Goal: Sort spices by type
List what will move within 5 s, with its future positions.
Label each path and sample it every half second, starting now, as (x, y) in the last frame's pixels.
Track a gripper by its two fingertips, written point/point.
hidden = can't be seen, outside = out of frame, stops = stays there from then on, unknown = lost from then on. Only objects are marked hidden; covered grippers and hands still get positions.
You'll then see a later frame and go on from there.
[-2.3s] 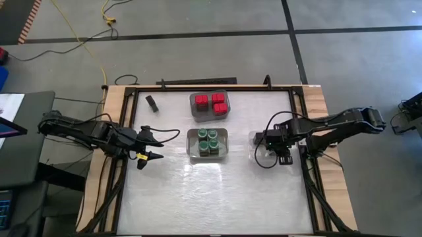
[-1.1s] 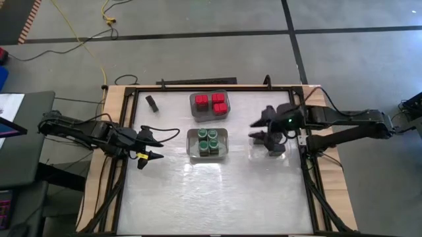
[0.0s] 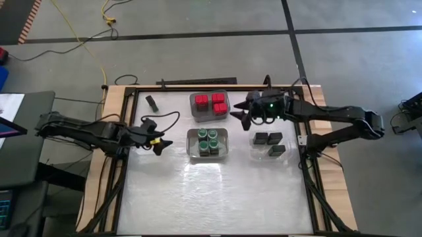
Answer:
black spice box: (152, 103) hidden (152, 103) (152, 103) (152, 103) (152, 103) (152, 103) (152, 104) (157, 111) (186, 120) (209, 128)
robot's left gripper: (166, 134)/(173, 142) (163, 106)/(173, 113) (150, 86)/(161, 92) (151, 89)/(162, 95) (143, 94)/(156, 94) (144, 104)/(157, 101) (147, 107)/(158, 104) (151, 105)/(156, 104) (150, 110)/(156, 111) (171, 107)/(176, 110) (208, 135)/(209, 141)
robot's right gripper: (229, 114)/(233, 106) (231, 105)/(236, 99) (232, 103)/(237, 97) (232, 105)/(237, 100) (232, 105)/(237, 100) (232, 106)/(238, 101) stops

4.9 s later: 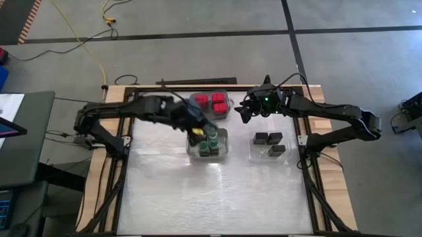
black spice box: (209, 128) hidden hidden hidden hidden hidden hidden hidden (221, 178) (221, 178) hidden
robot's left gripper: (202, 126)/(205, 132) (214, 158)/(214, 164) (213, 166)/(213, 172) (217, 172)/(217, 179) (219, 173)/(221, 180) (219, 174)/(223, 184) (221, 166)/(225, 177) (210, 152)/(212, 164) (180, 134)/(181, 145) (160, 126)/(162, 137) (154, 126)/(156, 137)
robot's right gripper: (233, 109)/(239, 103) (237, 113)/(243, 108) (238, 114)/(244, 109) (238, 114)/(244, 109) (240, 116)/(246, 110) (242, 118)/(247, 111) (246, 123)/(252, 116) (257, 134)/(265, 129) (251, 164)/(260, 164) (231, 178)/(241, 180) (219, 181)/(228, 184)

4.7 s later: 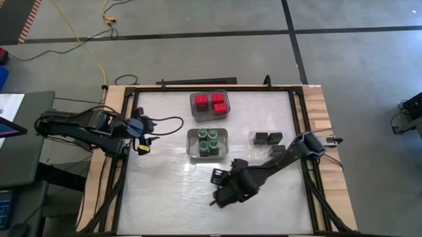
robot's left gripper: (157, 125)/(159, 137) (153, 129)/(154, 140) (151, 131)/(152, 143) (151, 132)/(150, 144) (150, 133)/(148, 145) stops
robot's right gripper: (224, 177)/(234, 180) (218, 182)/(228, 185) (211, 178)/(220, 184) (203, 182)/(211, 187) (201, 192)/(210, 196) (203, 206)/(212, 202) (208, 192)/(212, 186) (213, 186)/(217, 177) (216, 186)/(216, 175) stops

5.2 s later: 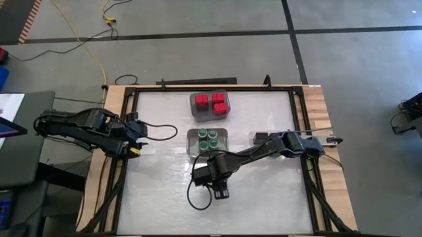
robot's left gripper: (148, 132)/(148, 143) (154, 129)/(155, 140) (157, 131)/(156, 143) (163, 139)/(161, 151) (165, 145)/(162, 156) stops
robot's right gripper: (218, 185)/(216, 174) (218, 184)/(218, 177) (217, 182)/(217, 179) (217, 182)/(217, 180) (217, 182)/(217, 180) (225, 182)/(227, 181) (227, 189)/(236, 188) (214, 192)/(226, 196) (211, 188)/(223, 192) (211, 190)/(227, 195) (209, 184)/(225, 190)

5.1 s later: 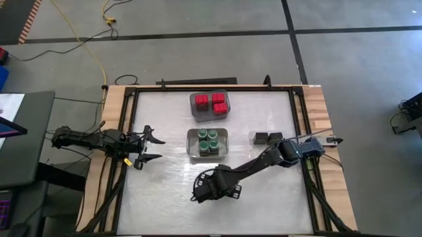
black spice box: hidden hidden hidden hidden hidden (246, 219) (260, 209) (265, 205) (264, 205) stops
robot's right gripper: (210, 182)/(226, 187) (210, 184)/(224, 189) (211, 186)/(224, 191) (224, 191)/(237, 195) (234, 221)/(248, 213) (244, 227)/(255, 217) (256, 216)/(268, 207) (263, 212)/(275, 205) (261, 212)/(274, 203) (260, 211)/(274, 202) (252, 195)/(268, 184)

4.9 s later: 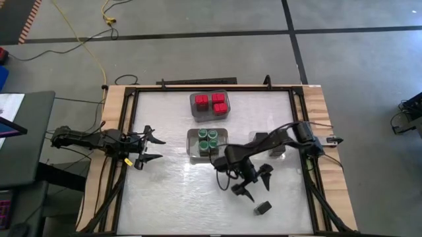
robot's right gripper: (254, 201)/(270, 190) (242, 174)/(260, 180) (231, 194)/(250, 200) (231, 187)/(246, 199) (239, 185)/(250, 202) (238, 187)/(251, 201) (235, 190)/(251, 201) (237, 202)/(252, 190) (242, 190)/(252, 174) (274, 179)/(278, 164) (288, 185)/(297, 172)

